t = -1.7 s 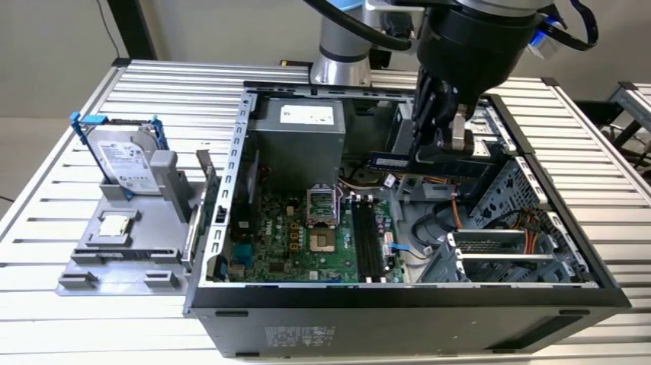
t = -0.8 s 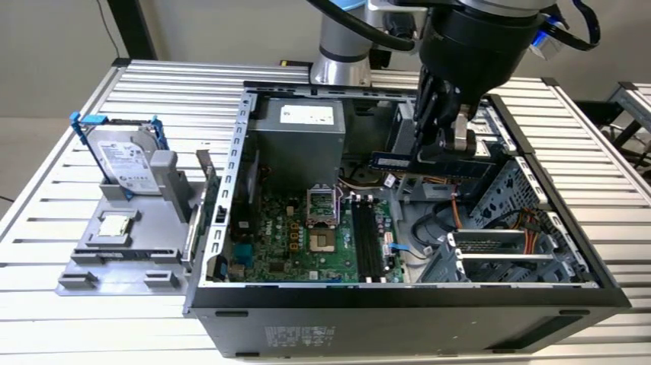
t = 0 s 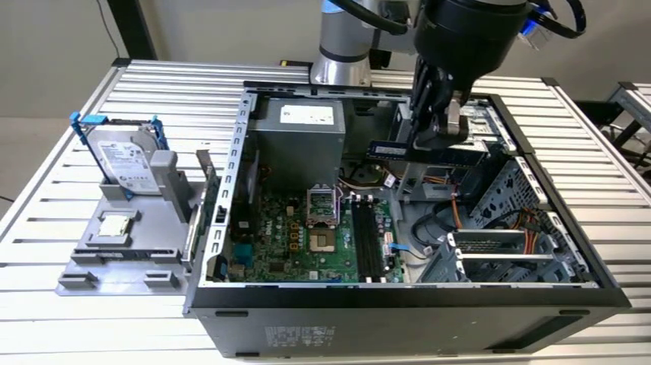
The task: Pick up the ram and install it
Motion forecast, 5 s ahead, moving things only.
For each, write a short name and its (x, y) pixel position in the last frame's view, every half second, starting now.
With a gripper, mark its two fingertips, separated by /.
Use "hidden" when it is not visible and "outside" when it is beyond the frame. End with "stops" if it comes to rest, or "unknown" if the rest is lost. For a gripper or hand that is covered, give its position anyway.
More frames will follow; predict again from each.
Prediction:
dark blue RAM stick: (426, 154) (424, 149) (422, 143) (420, 138) stops
gripper: (412, 156)/(412, 156) (410, 148)/(410, 148) (408, 142)/(408, 142) stops

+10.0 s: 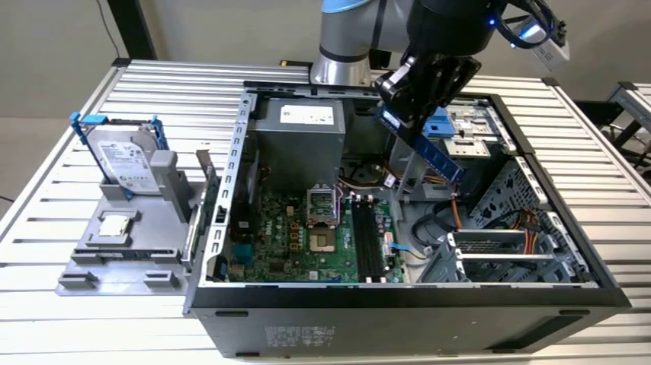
dark blue RAM stick: (419, 142) (418, 143) (418, 143) (417, 144) (416, 145) (415, 145) (414, 146) (413, 147) (413, 149) (413, 152) (412, 156)

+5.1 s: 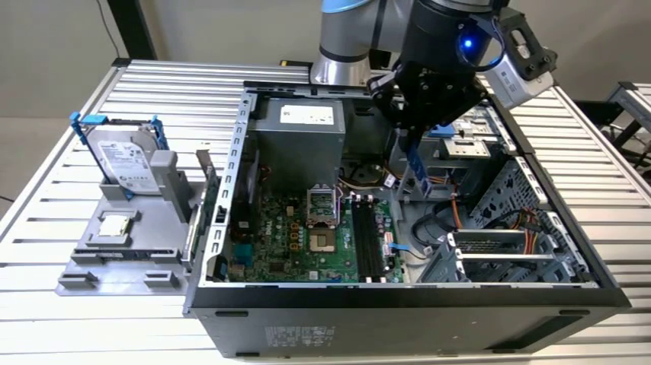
dark blue RAM stick: (412, 156) (411, 158) (410, 160) (410, 162) (409, 164) (408, 167) (406, 172) (403, 177) (401, 182) (399, 186) (397, 191)
gripper: (407, 148)/(407, 148) (407, 150)/(407, 150) (406, 153)/(406, 153) (405, 155)/(405, 155) (405, 158)/(405, 158) (403, 161)/(403, 161) (402, 164)/(402, 164) (400, 169)/(400, 169) (398, 173)/(398, 173) (397, 178)/(397, 178) (395, 181)/(395, 181)

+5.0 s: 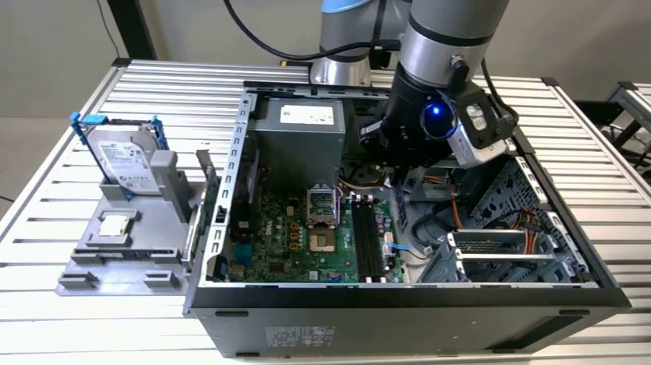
dark blue RAM stick: (397, 191) (397, 191) (397, 192) (396, 195) (394, 200) (392, 204) (391, 208) (391, 211) (389, 214) (387, 215) (384, 217)
gripper: (395, 181)/(395, 181) (395, 181)/(395, 181) (395, 183)/(395, 183) (393, 187)/(393, 187) (392, 191)/(392, 191) (390, 196)/(390, 196) (390, 199)/(390, 199) (389, 204)/(389, 204) (388, 207)/(388, 207) (385, 210)/(385, 210) (382, 212)/(382, 212)

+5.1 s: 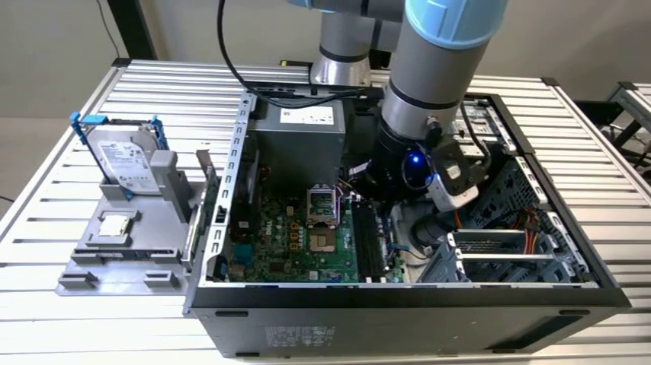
dark blue RAM stick: (384, 217) (382, 220) (380, 222) (380, 223) (379, 225) (379, 227) stops

